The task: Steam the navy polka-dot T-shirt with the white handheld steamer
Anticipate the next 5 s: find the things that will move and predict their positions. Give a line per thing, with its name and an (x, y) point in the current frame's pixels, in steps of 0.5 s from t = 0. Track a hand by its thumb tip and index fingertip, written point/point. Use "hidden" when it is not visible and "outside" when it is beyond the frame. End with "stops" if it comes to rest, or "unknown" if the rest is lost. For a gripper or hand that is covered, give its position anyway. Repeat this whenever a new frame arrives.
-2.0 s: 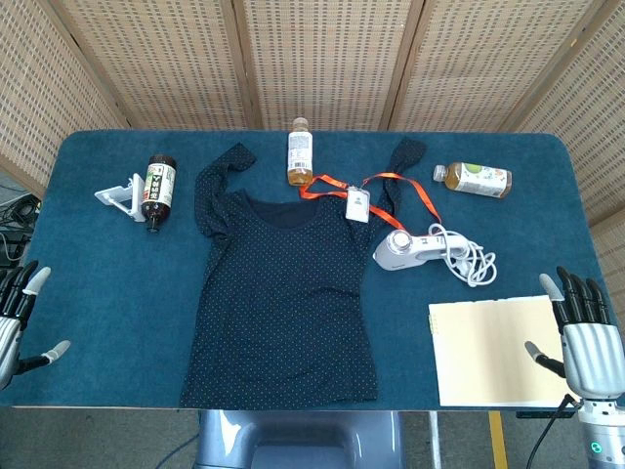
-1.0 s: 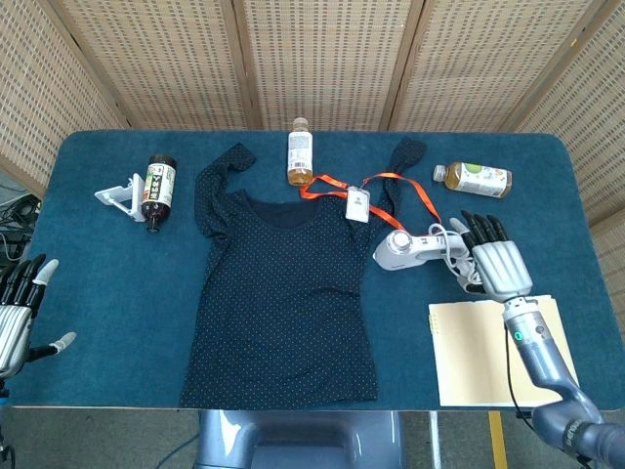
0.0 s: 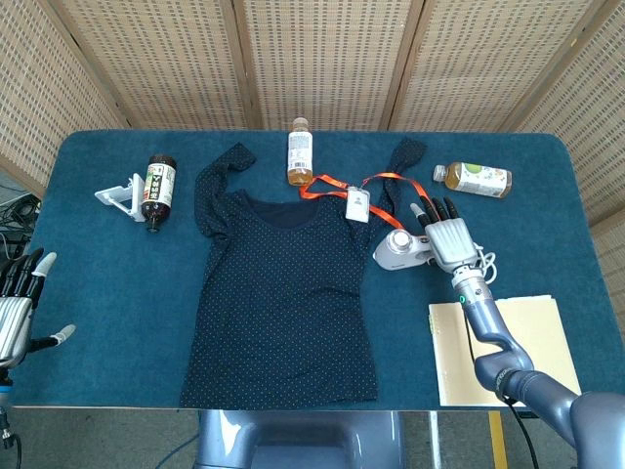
white handheld steamer: (425, 250) (425, 250) (420, 242) (409, 217) (334, 235) (290, 274) (297, 280) (318, 275) (332, 270) (314, 280) (312, 284)
left robot hand: (73, 326)/(55, 253) (72, 326)/(53, 253) (73, 325)/(55, 252) (70, 324)/(50, 251) (66, 321)/(44, 248) stops
right robot hand: (425, 253)/(411, 204) (425, 249)/(412, 200) (420, 243)/(413, 221) (414, 221)/(402, 198) (339, 237)/(323, 212) (293, 278)/(274, 254) (300, 285)/(283, 261) (321, 279)/(306, 256) (337, 275)/(323, 252) (316, 284)/(301, 261) (315, 287)/(300, 263)

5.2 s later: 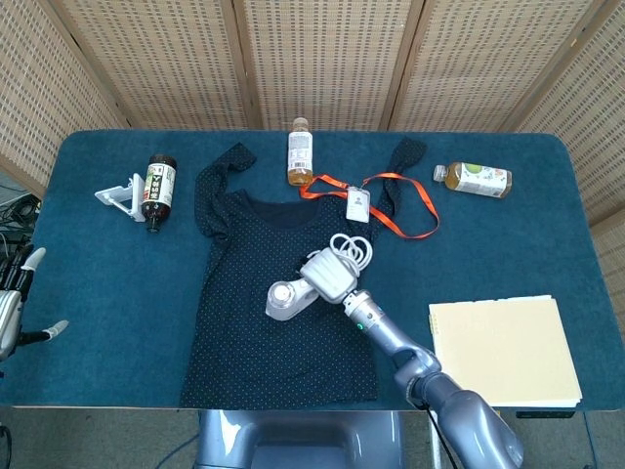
white handheld steamer: (311, 285) (352, 271) (349, 277) (316, 303) (328, 303) (343, 300) (347, 305) (318, 328) (330, 325) (360, 304) (386, 262)
right robot hand: (314, 288)/(300, 264) (357, 276)/(344, 253) (352, 281)/(339, 258) (317, 305)/(301, 282) (330, 305)/(315, 283) (345, 303)/(331, 280) (349, 307)/(334, 284) (320, 330)/(304, 307) (333, 327)/(317, 304) (361, 308)/(346, 284) (389, 267)/(373, 244)

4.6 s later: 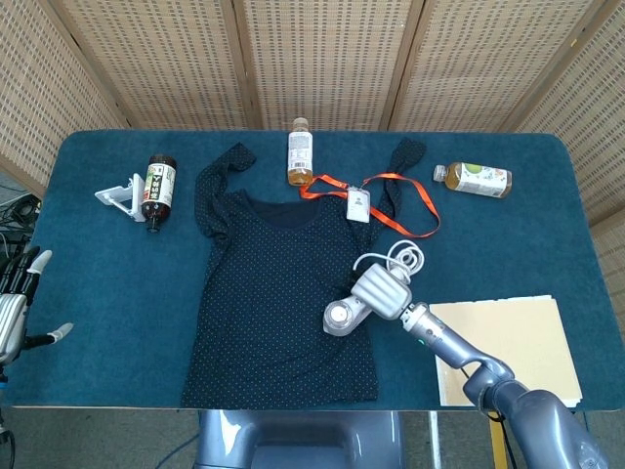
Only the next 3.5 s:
white handheld steamer: (365, 300) (391, 252) (452, 217) (458, 237) (459, 245) stops
left robot hand: (72, 324)/(51, 251) (69, 325)/(47, 251) (73, 326)/(52, 253) (75, 327)/(55, 254) (74, 327)/(54, 254) (73, 331)/(52, 257) (70, 338)/(47, 264) (69, 348)/(47, 274)
right robot hand: (366, 304)/(352, 280) (394, 258)/(379, 234) (454, 223)/(444, 201) (458, 241)/(451, 217) (456, 247)/(446, 202) (455, 254)/(444, 202) (463, 275)/(445, 217) (472, 309)/(469, 242)

